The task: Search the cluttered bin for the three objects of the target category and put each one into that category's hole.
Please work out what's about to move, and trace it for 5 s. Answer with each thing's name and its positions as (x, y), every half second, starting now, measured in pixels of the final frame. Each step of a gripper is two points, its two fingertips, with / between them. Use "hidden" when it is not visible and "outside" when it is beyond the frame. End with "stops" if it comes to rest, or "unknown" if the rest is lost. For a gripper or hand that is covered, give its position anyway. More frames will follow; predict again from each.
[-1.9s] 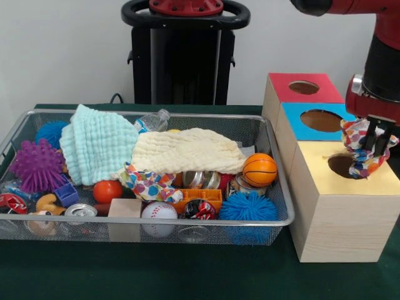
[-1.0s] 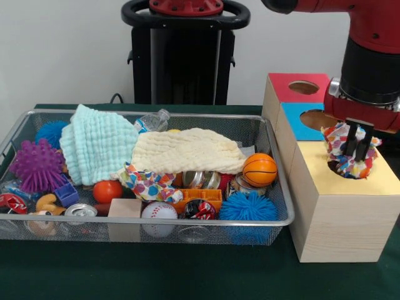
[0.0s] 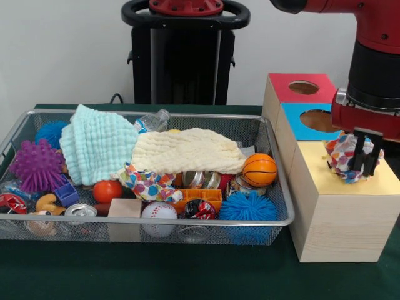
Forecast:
crumpled polka-dot paper: (352, 156) (351, 161) (348, 159) (346, 157) (343, 156) (344, 152) stops
gripper: (357, 171)/(357, 171) (357, 176)/(357, 176) (357, 177)/(356, 177) (371, 180)/(341, 174) (365, 180)/(336, 174) (364, 170)/(335, 164) (369, 159)/(339, 152) (379, 142)/(347, 136) (371, 124)/(367, 123) (358, 116)/(358, 116) (352, 113)/(352, 113)

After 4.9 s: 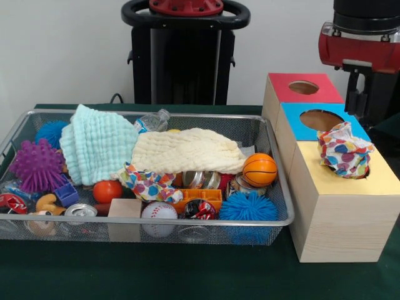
gripper: (352, 113)/(352, 113) (352, 113)/(352, 113) (354, 114)/(354, 114) (354, 116)/(354, 116) (350, 124)/(350, 124) (344, 127)/(344, 127) (348, 130)/(348, 130) (351, 136)/(351, 136) (342, 142)/(342, 142) (339, 148)/(339, 148) (333, 151)/(333, 151)

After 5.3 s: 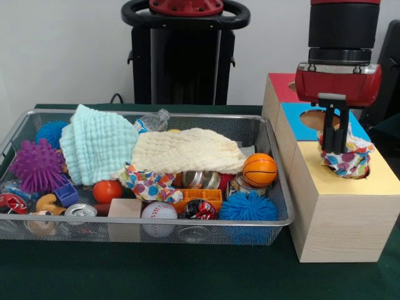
gripper: (329, 150)/(329, 150) (330, 143)/(330, 143) (340, 142)/(340, 142) (335, 147)/(335, 147) (318, 148)/(318, 148) (294, 116)/(294, 116) (315, 108)/(315, 108) (350, 112)/(350, 112) (363, 115)/(363, 115) (373, 128)/(373, 128) (367, 133)/(367, 133)

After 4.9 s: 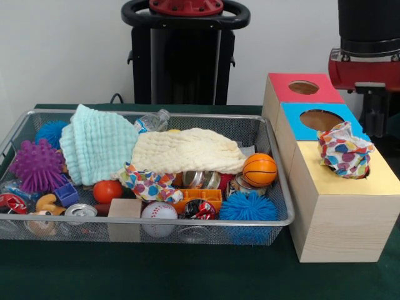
crumpled polka-dot paper: (345, 151) (345, 151) (345, 151) (345, 151) (347, 151) (349, 151) (353, 152) (356, 152) (360, 155) (366, 160) (362, 162)
gripper: (366, 133)/(366, 133) (360, 133)/(360, 133) (347, 131)/(347, 131) (318, 132)/(318, 132) (313, 137)/(313, 137) (322, 144)/(322, 144) (327, 148)/(327, 148) (332, 149)/(332, 149) (344, 159)/(344, 159) (345, 171)/(345, 171) (333, 188)/(333, 188)

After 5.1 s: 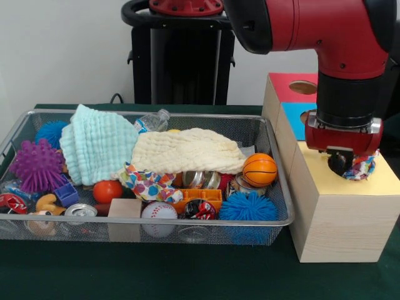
crumpled polka-dot paper: (361, 163) (359, 163) (365, 164) (374, 163) (372, 158) stops
gripper: (335, 186)/(335, 186) (331, 193)/(331, 193) (333, 175)/(333, 175) (341, 148)/(341, 148) (347, 137)/(347, 137) (343, 138)/(343, 138) (356, 136)/(356, 136) (363, 124)/(363, 124) (352, 117)/(352, 117) (373, 114)/(366, 114) outside/(370, 113)

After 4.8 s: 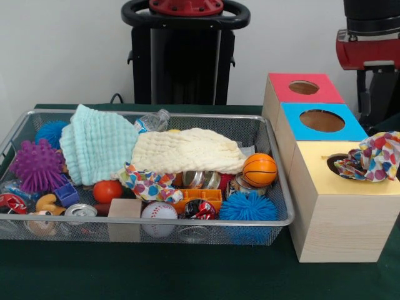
gripper: (399, 113)/(366, 113) outside/(372, 113) outside/(386, 109) outside/(376, 110) (371, 132)/(340, 127) (354, 148)/(325, 141) (365, 149)/(335, 143) (387, 132)/(355, 128) outside/(367, 107) outside/(368, 130) (391, 171)/(360, 165)

